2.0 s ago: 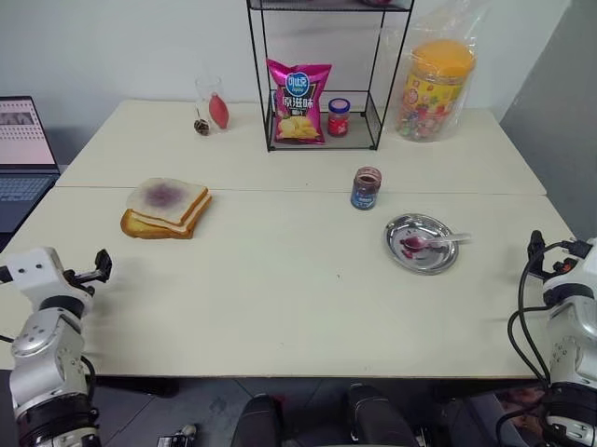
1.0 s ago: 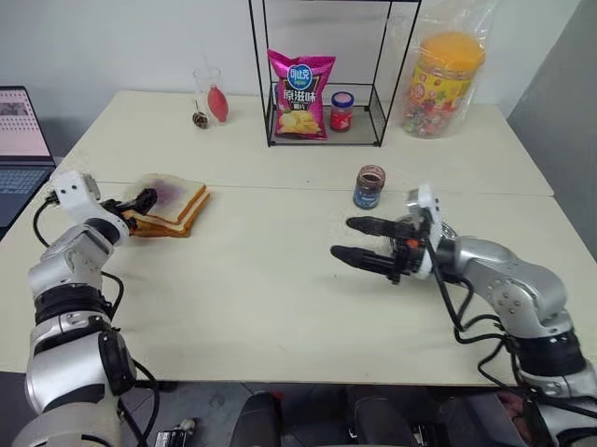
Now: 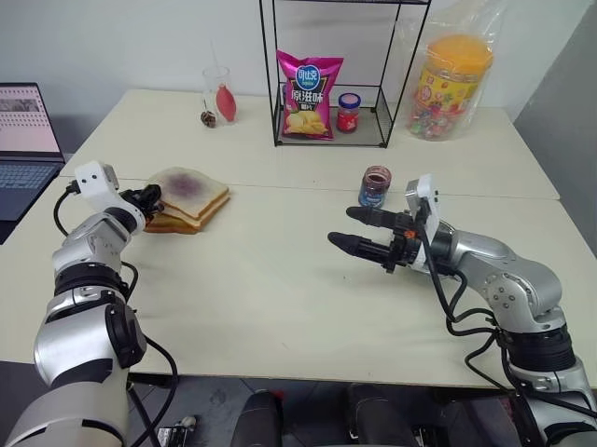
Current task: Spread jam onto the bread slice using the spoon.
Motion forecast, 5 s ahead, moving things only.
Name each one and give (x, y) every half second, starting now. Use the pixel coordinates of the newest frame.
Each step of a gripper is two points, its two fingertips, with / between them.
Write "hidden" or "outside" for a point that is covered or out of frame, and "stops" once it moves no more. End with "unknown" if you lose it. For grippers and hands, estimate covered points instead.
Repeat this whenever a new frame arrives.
white bread slice with dark purple stain: (187, 191) (172, 180) (189, 178) (243, 219) (297, 260) (300, 260) (292, 261) stops
clear plastic spoon: hidden hidden hidden hidden (440, 243) (445, 244) (434, 241) (427, 239) (425, 237) (428, 235) (433, 164)
left gripper: (158, 187)/(162, 207) (138, 169)/(150, 181) (161, 154)/(161, 160) (220, 191)/(223, 199) (279, 228)/(285, 237) (265, 218)/(277, 247) (322, 210)/(327, 257) (324, 216)/(331, 264) (322, 217)/(328, 264) (321, 215)/(329, 261) (287, 182)/(307, 220)
right gripper: (327, 236)/(346, 210) (331, 236)/(349, 211) (340, 245)/(359, 219) (359, 258)/(378, 232) (378, 272)/(397, 244) (424, 271)/(443, 257) (468, 236)/(471, 237) (459, 241)/(456, 215) (451, 230)/(452, 213) (455, 226)/(455, 212) (470, 148)/(471, 131)

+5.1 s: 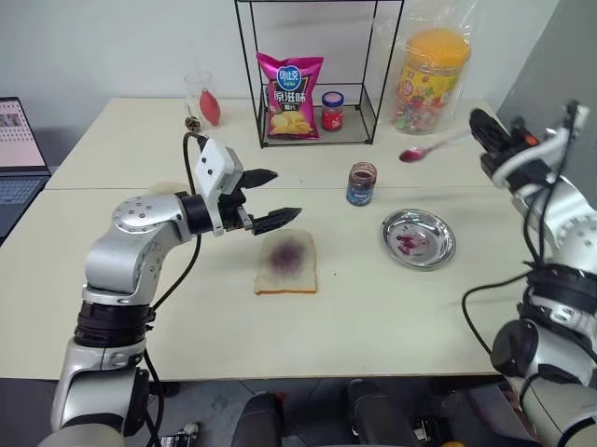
clear plastic spoon: (434, 146) (400, 142) (386, 148) (377, 163) (379, 168) (383, 166) (385, 164) (383, 153) (344, 142) (290, 223) (296, 224)
left gripper: (278, 174)/(301, 210) (278, 173)/(307, 203) (275, 173)/(305, 202) (276, 171)/(307, 201) (276, 173)/(305, 202) (277, 174)/(307, 203) (279, 174)/(308, 204) (271, 178)/(300, 209) (238, 206)/(268, 235) (210, 268)/(241, 295) (203, 271)/(236, 299)
right gripper: (474, 129)/(475, 111) (429, 118)/(427, 100) (405, 126)/(402, 107) (387, 143)/(382, 127) (395, 152)/(392, 137) (408, 150)/(407, 135) (413, 150)/(412, 134) (415, 144)/(415, 127) (372, 128)/(370, 110) (302, 194)/(293, 181) (300, 200)/(290, 188)

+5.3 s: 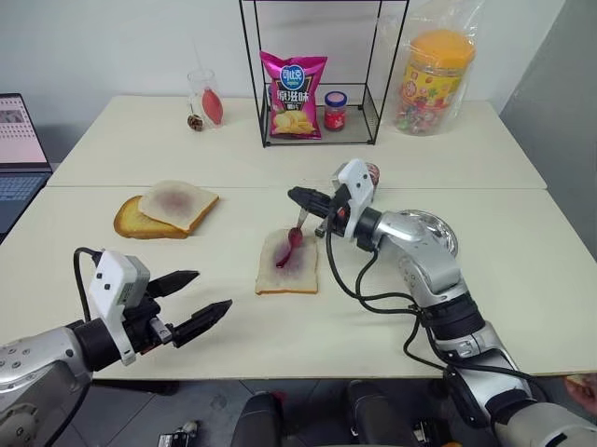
clear plastic spoon: (299, 225) (292, 237) (301, 231) (296, 220) (298, 232) (300, 229) (312, 240) (330, 205) (371, 218) (413, 231) (430, 237)
left gripper: (200, 273)/(232, 301) (197, 269)/(229, 297) (197, 266)/(228, 294) (195, 264)/(226, 293) (195, 264)/(226, 293) (196, 258)/(226, 287) (200, 253)/(227, 284) (218, 197)/(239, 240) (264, 208)/(278, 250) (310, 218)/(317, 259) (328, 221)/(332, 262)
right gripper: (298, 203)/(288, 192) (300, 210)/(290, 199) (314, 203)/(305, 191) (312, 193)/(304, 180) (315, 207)/(307, 195) (318, 203)/(310, 189) (330, 214)/(321, 201) (358, 182)/(351, 161) (401, 201)/(396, 182) (444, 220)/(441, 204) (462, 228)/(460, 212)

